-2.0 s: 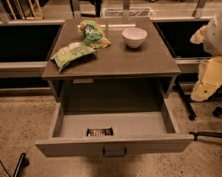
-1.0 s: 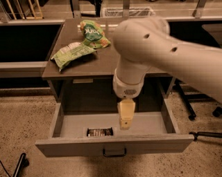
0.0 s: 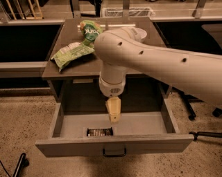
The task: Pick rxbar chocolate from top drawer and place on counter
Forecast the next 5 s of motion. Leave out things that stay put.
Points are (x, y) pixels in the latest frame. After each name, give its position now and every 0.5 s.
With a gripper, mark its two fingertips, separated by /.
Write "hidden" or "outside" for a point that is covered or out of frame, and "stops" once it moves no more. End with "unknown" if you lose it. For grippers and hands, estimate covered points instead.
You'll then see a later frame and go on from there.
black rxbar chocolate bar: (100, 133) (100, 133) (100, 133) (100, 133) (100, 133) (100, 133) (100, 133) (100, 135) (100, 135) (99, 131) (97, 126)
robot gripper with yellow fingers: (114, 123)/(105, 87) (107, 121)/(95, 92) (103, 119)/(91, 102) (103, 126)/(88, 108) (102, 130)/(85, 113) (101, 133)/(83, 118) (99, 137)/(80, 123) (100, 139)/(82, 126) (102, 139)/(87, 129) (101, 135)/(90, 125) (100, 130)/(93, 122)

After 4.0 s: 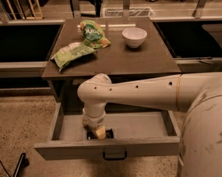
black rxbar chocolate bar: (100, 135) (99, 131) (97, 126) (97, 122) (99, 118) (101, 112) (102, 107) (104, 101) (109, 92) (112, 79) (116, 70)
robot gripper with yellow fingers: (102, 139)/(87, 129) (101, 135)/(90, 125) (100, 130)/(93, 122) (100, 126)/(95, 118) (102, 122)/(97, 114) (104, 117)/(99, 109) (105, 112)/(100, 103) (107, 106)/(102, 97) (111, 98)/(106, 88) (115, 85)/(110, 75) (118, 75)/(113, 66)

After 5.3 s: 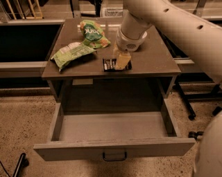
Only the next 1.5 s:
robot gripper with yellow fingers: (119, 69)/(116, 60) (121, 72)/(117, 54) (122, 74)/(118, 47) (123, 76)/(119, 42)

